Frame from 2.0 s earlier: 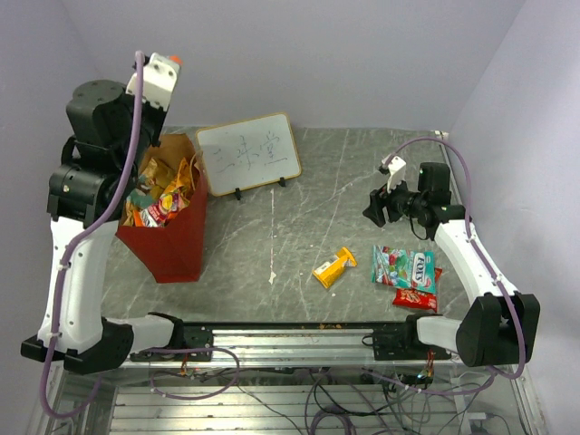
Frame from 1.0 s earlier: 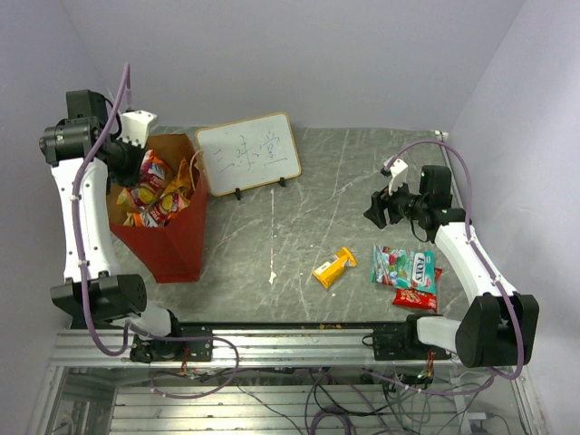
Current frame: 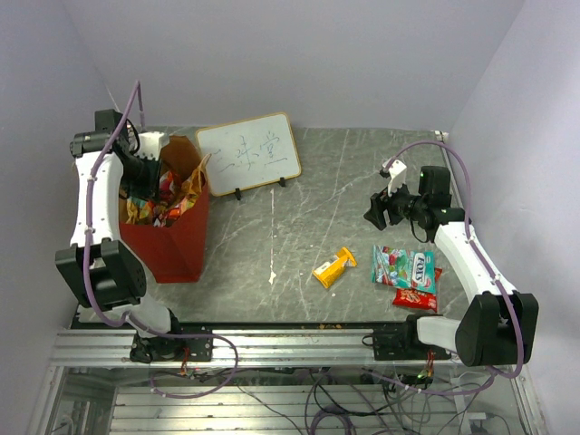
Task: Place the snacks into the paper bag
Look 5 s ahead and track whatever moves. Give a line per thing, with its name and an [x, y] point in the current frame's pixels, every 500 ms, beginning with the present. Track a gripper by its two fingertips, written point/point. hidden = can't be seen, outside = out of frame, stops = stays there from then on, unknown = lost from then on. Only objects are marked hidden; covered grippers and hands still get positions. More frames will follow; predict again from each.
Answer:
teal Fox's candy bag: [403, 269] [403, 269] [403, 269] [403, 269] [403, 269] [395, 268] [376, 267] [372, 262] [370, 251] [368, 231] [365, 215]
yellow snack bar: [333, 267] [333, 267] [333, 267] [333, 267] [333, 267] [332, 268] [326, 271] [324, 274] stops
robot's left gripper: [157, 201]/[162, 202] [153, 196]/[168, 200] [132, 168]/[164, 179] [155, 147]/[187, 162] [218, 149]/[242, 175] [230, 154]/[252, 180] [229, 158]/[251, 185] [230, 162]/[251, 189] [255, 166]/[270, 194] [291, 184]/[302, 210] [313, 191]/[320, 217]
robot's right gripper: [365, 215]/[380, 202] [365, 216]/[381, 203] [368, 219]/[385, 205] [399, 235]/[417, 224] [418, 264]/[435, 257] [409, 263]/[423, 260] [385, 254]/[394, 251] [383, 236]/[384, 236] [380, 224]/[380, 223] [368, 209]/[369, 208] [363, 200]/[363, 199]

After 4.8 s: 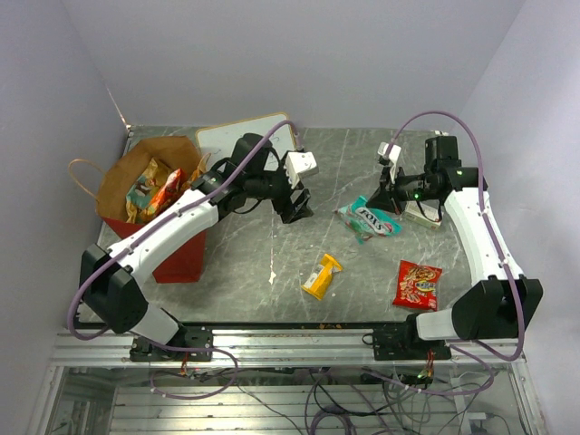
teal Fox's candy bag: [368, 219] [361, 209] [360, 213] [362, 213] [362, 216] [357, 218] [344, 206] [326, 180] [315, 165] hidden hidden
robot's left gripper: [305, 189]/[313, 215] [322, 200]/[327, 226] [333, 197]/[334, 225] [340, 206]/[339, 232] [341, 217]/[340, 227] [337, 217]/[337, 224] [326, 203]/[327, 211] [312, 178]/[314, 187] [275, 148]/[279, 157] [189, 115]/[198, 122] [144, 150]/[154, 155]
robot's right gripper: [366, 205]/[366, 203] [359, 194]/[360, 192] [358, 192]/[358, 190] [357, 192]/[358, 191] [358, 195]/[358, 193] [358, 196]/[360, 192] [358, 199]/[365, 182] [362, 196]/[371, 178] [361, 216]/[371, 200] [357, 229]/[366, 215] [358, 228]/[367, 213]

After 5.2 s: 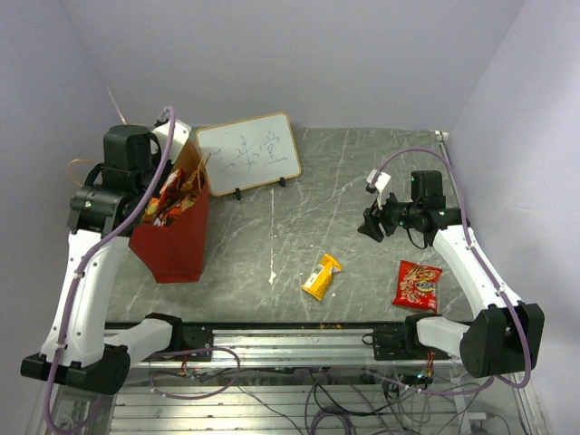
robot's left gripper: [145, 168]/[154, 172] [133, 180]/[141, 184] [132, 188]/[140, 191] [146, 206]/[153, 209] [141, 200]/[162, 209] [149, 169]/[178, 185] [157, 150]/[189, 168] stops
robot's right gripper: [358, 229]/[367, 214] [358, 230]/[368, 215] [358, 230]/[368, 215] [358, 230]/[367, 216] [358, 230]/[367, 216] [371, 243]/[381, 229] [407, 266]/[419, 254] [407, 278]/[423, 265] [403, 279]/[415, 268] [397, 274]/[400, 271] [394, 266]/[402, 260]

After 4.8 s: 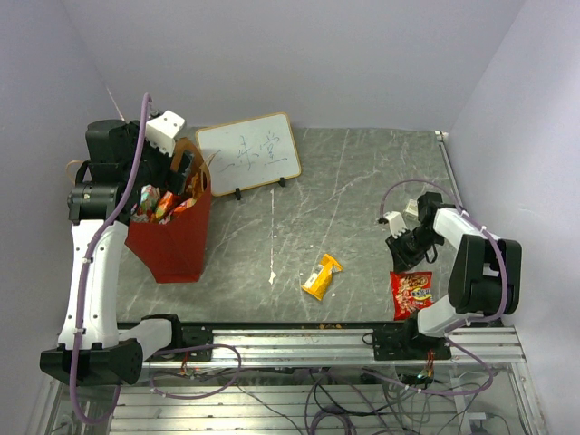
red snack packet: [411, 295] [411, 295] [411, 295] [409, 299] [405, 291] [389, 261] [359, 211] [347, 182] [345, 179] [334, 173] [314, 163]
robot's left gripper: [159, 152]/[190, 171] [159, 152]/[190, 172] [159, 155]/[190, 175] [164, 156]/[194, 176] [164, 154]/[194, 174] [173, 142]/[202, 162] [245, 133]/[265, 160] [313, 142]/[328, 166] [337, 159]/[345, 170] [346, 169]/[346, 169] [318, 157]/[318, 157]
robot's right gripper: [395, 272]/[398, 270] [403, 271]/[420, 258] [406, 286]/[423, 276] [404, 283]/[408, 281] [400, 276]/[401, 275] [380, 241]/[380, 240] [357, 195]/[358, 193] [351, 162]/[352, 160] [351, 157]/[351, 155] [351, 162]/[353, 159] [359, 173]/[373, 150]

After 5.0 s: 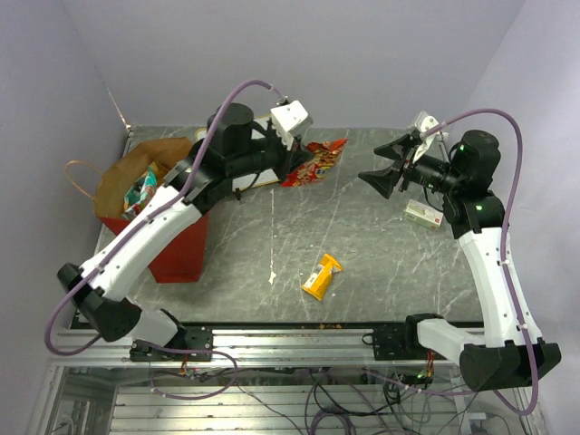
red snack packet: [314, 163] [237, 125] hidden [155, 184] [169, 189] [179, 188] [181, 188] [182, 189] stops
robot's left gripper: [313, 154]/[313, 154] [230, 116]/[230, 116] [170, 129]/[170, 129] [158, 171]/[158, 171] [174, 173]/[174, 173] [173, 180]/[180, 182] [163, 176]/[179, 181] [178, 167]/[184, 169] [186, 178]/[191, 180] [152, 142]/[185, 157] [157, 147]/[189, 161]
robot's right gripper: [359, 173]/[374, 150] [362, 193]/[378, 175] [362, 212]/[378, 195] [363, 212]/[379, 195] [364, 212]/[379, 195] [363, 213]/[378, 196] [361, 214]/[376, 198] [361, 215]/[375, 198] [354, 228]/[365, 210] [336, 258]/[343, 232] [333, 277]/[335, 250]

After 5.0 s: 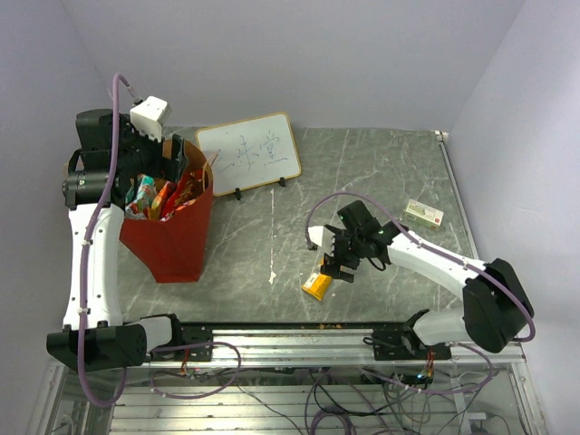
yellow snack bar: [322, 276] [319, 280] [315, 278] [311, 246] [315, 184] [321, 175] [321, 175] [315, 169] [250, 137] hidden hidden
robot's left gripper: [157, 147]/[189, 161] [159, 150]/[190, 164] [168, 146]/[197, 160] [208, 132]/[234, 152] [273, 134]/[294, 156] [305, 168]/[319, 182] [320, 179]/[324, 182] [317, 178]/[318, 179] [273, 152]/[274, 154] [161, 139]/[163, 140] [157, 183]/[159, 184]
robot's right gripper: [332, 277]/[334, 250] [332, 279]/[334, 260] [329, 269]/[329, 268] [327, 233]/[328, 232] [333, 175]/[334, 174] [337, 167]/[338, 165] [338, 167]/[339, 165] [342, 178]/[357, 161] [355, 191]/[370, 175] [364, 200]/[380, 186] [366, 201]/[381, 186]

